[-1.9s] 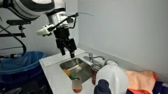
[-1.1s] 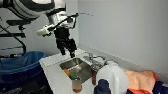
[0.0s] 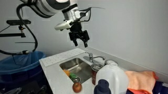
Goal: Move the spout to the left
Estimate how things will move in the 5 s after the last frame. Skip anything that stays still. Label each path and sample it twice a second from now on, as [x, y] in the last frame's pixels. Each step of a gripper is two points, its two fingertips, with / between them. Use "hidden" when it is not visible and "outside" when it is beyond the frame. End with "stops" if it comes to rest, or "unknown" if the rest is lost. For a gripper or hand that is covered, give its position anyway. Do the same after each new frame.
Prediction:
chrome faucet spout: [99, 58] [99, 58] [99, 58] [99, 58] [99, 58] [99, 58] [99, 58] [99, 58] [98, 58] [96, 58] [93, 58]
gripper: [86, 47]/[77, 46] [94, 47]/[86, 46] [96, 47]/[88, 46] [98, 47]/[90, 46] [105, 51]/[97, 50] [107, 54]/[100, 53] [109, 58]/[101, 57] [106, 59]/[99, 57] [104, 59]/[97, 57] [101, 61]/[94, 58] [97, 61]/[90, 58]

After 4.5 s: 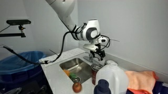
chrome faucet spout: [96, 58] [94, 58] [88, 58] [85, 57] [82, 56] stops
gripper: [101, 60]/[94, 58] [98, 61]/[91, 58] [89, 60]/[81, 57] [80, 57]/[73, 55] [79, 57]/[72, 54] [83, 57]/[75, 55] [85, 53]/[77, 51] [85, 44]/[77, 43] [85, 40]/[77, 38] stops

